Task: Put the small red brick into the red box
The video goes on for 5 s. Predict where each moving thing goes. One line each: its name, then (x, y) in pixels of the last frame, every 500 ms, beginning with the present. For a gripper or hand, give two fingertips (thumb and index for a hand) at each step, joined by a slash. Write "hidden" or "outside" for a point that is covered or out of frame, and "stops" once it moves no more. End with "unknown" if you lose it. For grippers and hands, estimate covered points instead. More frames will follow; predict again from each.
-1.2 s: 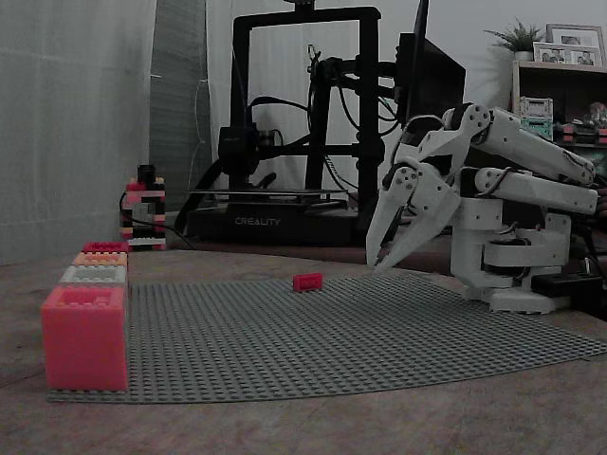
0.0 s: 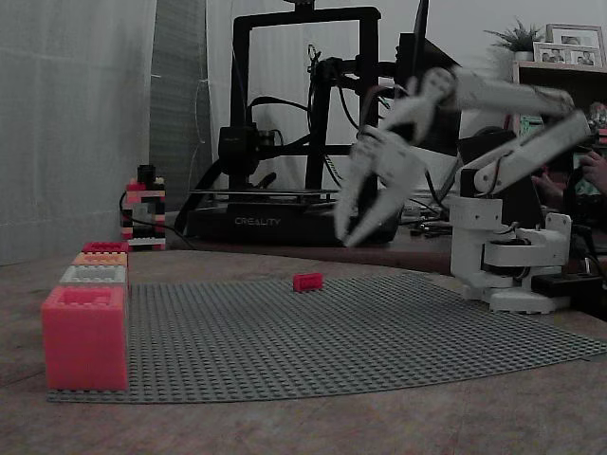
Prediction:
small red brick: (307, 282) (307, 282) (307, 282) (307, 282) (308, 282) (308, 282) (237, 245) (151, 202) (120, 229) hidden hidden
human hand on the left: (545, 172)/(532, 178) (544, 176)/(533, 181) (543, 180)/(535, 184) (544, 184)/(536, 188) (544, 187)/(537, 191) (544, 188)/(536, 191) outside outside outside outside (529, 155)/(522, 150)
human hand on the right: (588, 154)/(580, 158) (584, 148)/(573, 152) (580, 141)/(567, 145) (579, 140)/(564, 145) (577, 140)/(563, 144) (575, 140)/(561, 145) (567, 141)/(554, 147) (558, 143)/(546, 149) (550, 148)/(539, 156) (568, 144)/(553, 150) (586, 139)/(568, 144)
gripper: (348, 246)/(348, 246) (302, 253)/(302, 253) (303, 258)/(295, 255) (317, 266)/(304, 263) (322, 281)/(309, 278) (313, 287)/(309, 286) (258, 249)/(253, 247) (149, 209)/(145, 205) (118, 239)/(114, 235) (113, 243)/(106, 235) (139, 197)/(139, 197)

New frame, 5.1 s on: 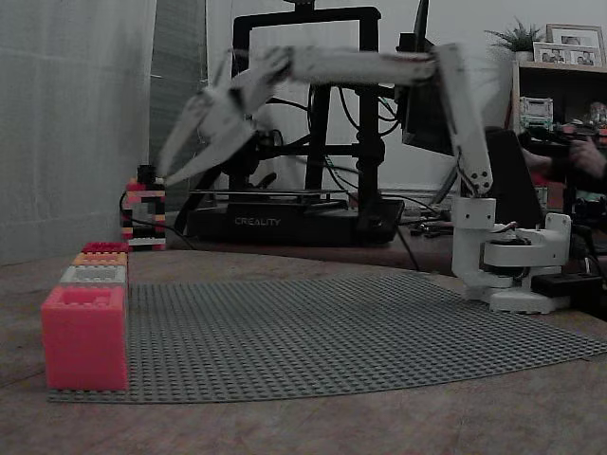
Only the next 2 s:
gripper: (163, 183)/(163, 183) (345, 254)/(345, 254) (375, 268)/(375, 268) (379, 272)/(379, 272) (379, 272)/(379, 272)

